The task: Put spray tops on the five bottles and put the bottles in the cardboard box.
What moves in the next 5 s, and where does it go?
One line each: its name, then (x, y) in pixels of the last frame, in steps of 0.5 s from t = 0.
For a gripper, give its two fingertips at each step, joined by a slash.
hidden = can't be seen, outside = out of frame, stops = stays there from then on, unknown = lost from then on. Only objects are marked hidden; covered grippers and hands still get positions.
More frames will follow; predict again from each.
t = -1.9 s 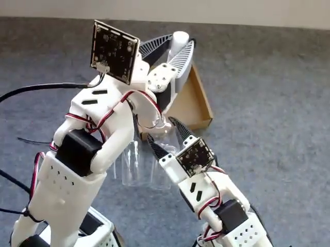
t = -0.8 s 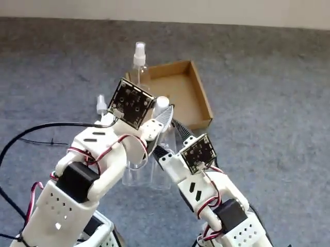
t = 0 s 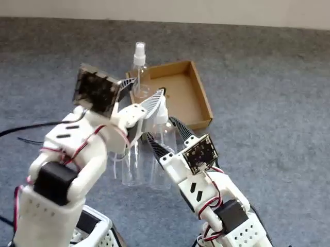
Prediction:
clear plastic bottle: (166, 140) (165, 140) (166, 140) (187, 117) (179, 76) (174, 67) (174, 71) (175, 73) stops
white spray top: (161, 115) (160, 118) (161, 116) (194, 96) (185, 52) (178, 45) (177, 51) (177, 53) (177, 53) (177, 53) (181, 56)
left gripper: (137, 79)/(164, 89) (139, 86)/(164, 96) (138, 84)/(165, 94) (107, 97)/(131, 100) (89, 119)/(108, 120) (86, 124)/(104, 124) stops
right gripper: (148, 133)/(170, 117) (147, 135)/(169, 119) (148, 133)/(170, 116) (174, 108)/(205, 98) (167, 66)/(194, 58) (164, 57)/(186, 49) (163, 61)/(184, 54) (164, 62)/(185, 55) (165, 63)/(186, 55) (166, 62)/(187, 55) (167, 62)/(191, 54)

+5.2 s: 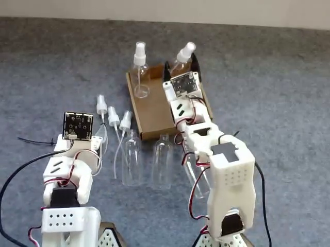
clear plastic bottle: (196, 171) (196, 171) (196, 171) (196, 171) (198, 172) (202, 172) (253, 155) (270, 154) (275, 155) hidden hidden
right gripper: (167, 62)/(193, 53) (167, 57)/(193, 47) (171, 52)/(198, 46) (177, 133)/(201, 125) (185, 160)/(206, 153) (193, 168)/(211, 163) (245, 163)/(264, 163) (262, 163)/(281, 165) (265, 159)/(284, 162) (268, 145)/(288, 149) (270, 145)/(292, 145)

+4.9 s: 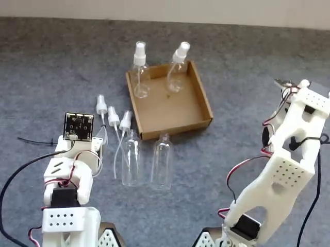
clear plastic bottle: hidden hidden hidden (268, 102) (241, 120) (212, 150) (205, 163) (206, 164) (208, 157) (179, 143) (158, 140)
white spray top: (103, 114) (103, 114) (103, 114) (103, 114) (103, 114) (103, 114) (99, 114) (90, 109) (81, 94) (93, 86) (121, 81)
left gripper: (87, 125)/(105, 126) (87, 125)/(105, 126) (85, 126)/(104, 126) (83, 127)/(101, 128) (77, 108)/(97, 108) (81, 95)/(100, 95) (89, 101)/(103, 101) (84, 98)/(96, 98) (74, 82)/(89, 83) (86, 66)/(104, 70) (115, 59)/(135, 63)
right gripper: (270, 145)/(292, 146) (270, 144)/(293, 142) (267, 132)/(287, 133) (260, 105)/(283, 105) (229, 114)/(254, 110) (197, 146)/(223, 138) (188, 157)/(215, 149) (189, 159)/(215, 150) (190, 151)/(216, 142) (162, 138)/(186, 127) (141, 136)/(164, 122)

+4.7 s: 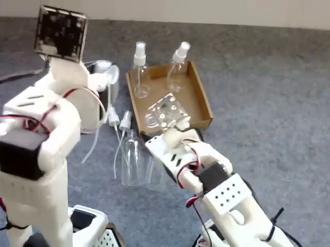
clear plastic bottle: (159, 137) (157, 142) (155, 146) (155, 147) (156, 145) (157, 144) (157, 145) (157, 144) (157, 144) (158, 142) (160, 141)
white spray top: (104, 85) (132, 78) (161, 71) (168, 70) (161, 71) (154, 73) (148, 97) (154, 110) (157, 118) (154, 118) (153, 118)
left gripper: (96, 62)/(115, 66) (128, 56)/(147, 61) (160, 51)/(179, 57) (167, 50)/(186, 56) (158, 52)/(177, 56) (149, 54)/(167, 57) (143, 81)/(160, 84) (143, 81)/(164, 89) (139, 84)/(162, 93) (131, 86)/(154, 95) (125, 89)/(148, 98)
right gripper: (142, 133)/(166, 120) (140, 137)/(163, 124) (137, 141)/(160, 127) (137, 142)/(159, 128) (139, 140)/(161, 126) (141, 138)/(163, 125) (142, 140)/(163, 125) (142, 138)/(164, 124) (142, 136)/(164, 123) (140, 133)/(162, 118) (140, 131)/(161, 114)

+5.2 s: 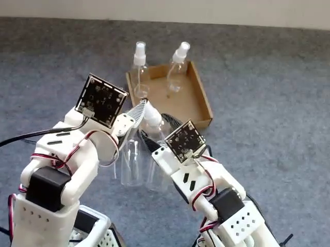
clear plastic bottle: (161, 140) (163, 137) (164, 133) (165, 109) (152, 86) (143, 91) (151, 104) (157, 117) (153, 95) (149, 96) (148, 98)
white spray top: (154, 118) (155, 113) (156, 109) (159, 86) (147, 60) (136, 64) (144, 78) (151, 94) (150, 74) (144, 77) (142, 80)
left gripper: (123, 91)/(146, 100) (114, 95)/(136, 102) (106, 99)/(126, 105) (85, 108)/(103, 110) (102, 131)/(120, 135) (89, 126)/(130, 126) (96, 126)/(145, 133) (97, 125)/(147, 131) (55, 123)/(103, 120) (53, 123)/(101, 117) (53, 123)/(101, 117)
right gripper: (141, 130)/(162, 114) (143, 126)/(164, 110) (144, 123)/(167, 106) (146, 100)/(171, 86) (138, 76)/(162, 67) (126, 80)/(152, 70) (133, 93)/(158, 82) (140, 107)/(165, 96) (138, 83)/(161, 75) (135, 84)/(156, 77) (135, 88)/(155, 80)

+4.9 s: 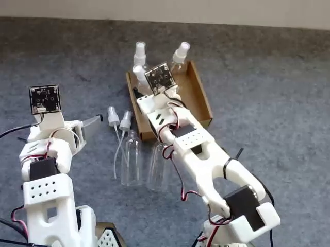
white spray top: (142, 80) (142, 80) (144, 80) (145, 83) (147, 85) hidden (149, 86) stops
clear plastic bottle: (159, 165) (159, 165) (159, 165) (159, 165) (159, 165) (159, 165) (159, 165) (159, 165) (161, 167) (172, 170) (212, 173)
right gripper: (135, 88)/(155, 80) (135, 89)/(155, 80) (137, 89)/(158, 80) (137, 94)/(162, 84) (135, 88)/(162, 79) (131, 78)/(159, 68) (150, 127)/(175, 121) (156, 152)/(179, 146) (154, 164)/(174, 157) (159, 168)/(179, 159) (200, 168)/(220, 163)

